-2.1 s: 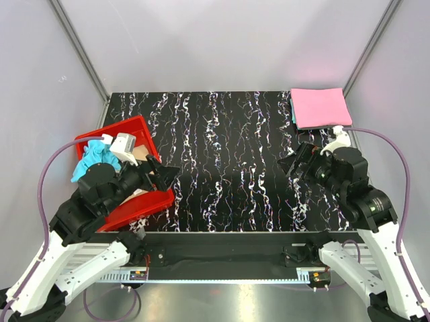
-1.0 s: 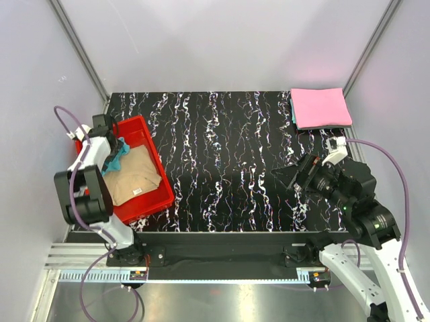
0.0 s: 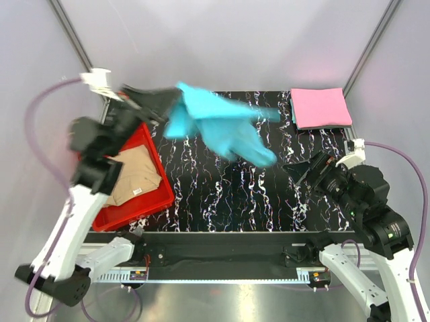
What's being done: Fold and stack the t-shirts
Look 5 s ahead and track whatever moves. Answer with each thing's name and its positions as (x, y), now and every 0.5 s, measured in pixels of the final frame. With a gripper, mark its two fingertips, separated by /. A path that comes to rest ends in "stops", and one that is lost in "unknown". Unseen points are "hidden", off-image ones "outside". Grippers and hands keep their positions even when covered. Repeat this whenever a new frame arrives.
turquoise t-shirt: (220, 124) (261, 180) (265, 180) (266, 180) (264, 177) (258, 173) (256, 175) (250, 170) (243, 168) stops
robot's left gripper: (181, 89)/(183, 89) (203, 184)/(219, 184) (242, 186)/(256, 190) (256, 192)/(267, 194) (263, 191)/(263, 191) (207, 144)/(207, 144) (193, 152)/(193, 152) (195, 137)/(195, 137) (186, 126)/(186, 126) (188, 135)/(188, 135) (188, 137)/(188, 137)
robot's right gripper: (284, 165)/(301, 172) (286, 176)/(305, 190) (307, 167)/(321, 184) (309, 164)/(322, 181) (307, 168)/(320, 185) (308, 172)/(320, 188) (309, 187)/(319, 202) (320, 182)/(320, 182) (307, 169)/(312, 177) (286, 181)/(295, 192) (292, 178)/(300, 188)

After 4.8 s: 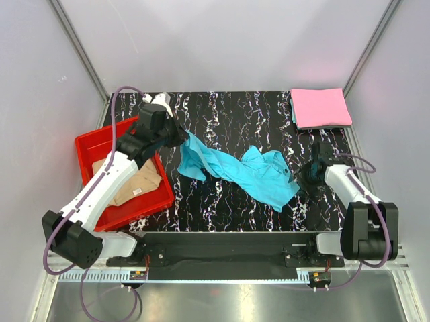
turquoise t-shirt: (241, 170) (241, 170) (248, 172) (250, 171) (258, 144) (278, 153) (269, 170) (238, 167) (229, 167) stops
robot's left gripper: (188, 135)/(188, 135) (188, 137)/(188, 137) (188, 137)/(188, 137) (188, 143)/(188, 143) (181, 116)/(181, 116) (169, 111)/(169, 111) (163, 112)/(163, 112) (167, 138)/(167, 138) (172, 135)/(172, 135) stops
robot's right gripper: (290, 182)/(297, 193) (294, 185)/(301, 194) (311, 183)/(311, 183) (318, 168)/(318, 168) (356, 100)/(356, 100) (399, 97)/(399, 97) (348, 72)/(348, 72) (263, 107)/(263, 107) (253, 90)/(265, 94) (273, 171)/(285, 180) (260, 203)/(269, 211)

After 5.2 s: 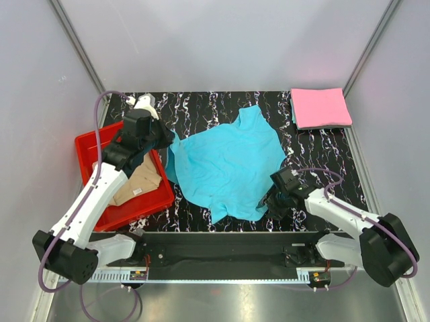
robot's left gripper: (174, 134)/(174, 134) (174, 135)/(174, 135) (171, 133)/(171, 133) (172, 140)/(172, 140) (175, 139)/(175, 139) (177, 142)/(177, 142) stops
robot's right gripper: (258, 207)/(266, 215) (266, 210)/(266, 210) (283, 180)/(283, 180) (276, 143)/(277, 144) (289, 142)/(297, 148) (287, 187)/(293, 191) (288, 177)/(295, 182) (290, 181)/(293, 183) (287, 182)/(288, 183) (270, 185)/(270, 185) (292, 182)/(292, 182)

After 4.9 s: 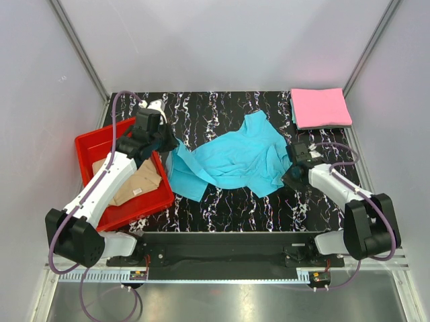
turquoise t-shirt: (230, 159) (230, 159) (230, 159) (231, 160) (232, 158) (232, 160) (232, 160) (232, 160) (244, 143) (269, 125) (267, 182)
robot's left gripper: (178, 143)/(178, 143) (177, 144)/(177, 144) (177, 144)/(177, 144) (177, 144)/(177, 144) (177, 145)/(177, 145) (177, 145)/(177, 145) (177, 144)/(177, 144) (178, 144)/(178, 144) (176, 124)/(176, 124) (131, 96)/(131, 96) (181, 134)/(181, 134)
robot's right gripper: (286, 185)/(286, 185) (286, 178)/(292, 182) (286, 184)/(287, 184) (296, 182)/(296, 182) (301, 172)/(301, 172) (294, 185)/(294, 185) (294, 184)/(300, 189) (299, 184)/(300, 185) (317, 146)/(317, 146) outside (377, 124)/(377, 124)

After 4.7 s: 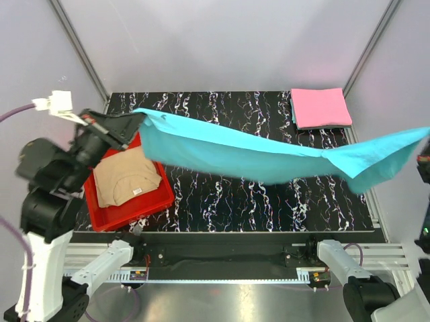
turquoise t-shirt: (279, 154) (257, 206) stops
robot's left gripper: (146, 111)/(146, 111) (194, 161)/(194, 161) (194, 157)/(204, 153) (195, 170)/(201, 166) (196, 163)/(201, 160) (197, 164)/(201, 161) (200, 166)/(204, 164) (197, 166)/(201, 164) (198, 167)/(201, 165) (199, 167)/(200, 166) (200, 160)/(200, 160)
robot's right gripper: outside (348, 150)/(348, 150) (334, 153)/(334, 153) (329, 150)/(329, 150) (327, 150)/(327, 150) stops

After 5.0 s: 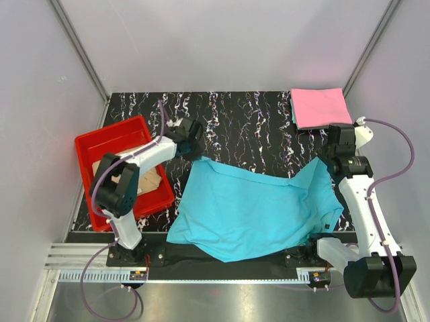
turquoise t-shirt: (255, 209) (252, 145) (261, 143) (266, 171) (267, 137) (281, 82) (282, 146) (264, 176) (249, 169) (247, 161) (248, 161)
robot's left gripper: (200, 158)/(200, 158) (149, 64)/(149, 64) (131, 97)/(131, 97) (142, 99)/(142, 99) (152, 69)/(152, 69) (144, 73)/(144, 73) (130, 99)/(130, 99) (168, 98)/(168, 98) (177, 122)/(177, 122) (173, 106)/(173, 106) (171, 111)/(171, 111)
robot's right gripper: (324, 151)/(324, 151) (364, 72)/(364, 72) (425, 115)/(425, 115) outside (353, 57)/(353, 57) (407, 47)/(407, 47) outside (338, 64)/(338, 64) (294, 87)/(294, 87) (283, 82)/(283, 82) (291, 88)/(291, 88)

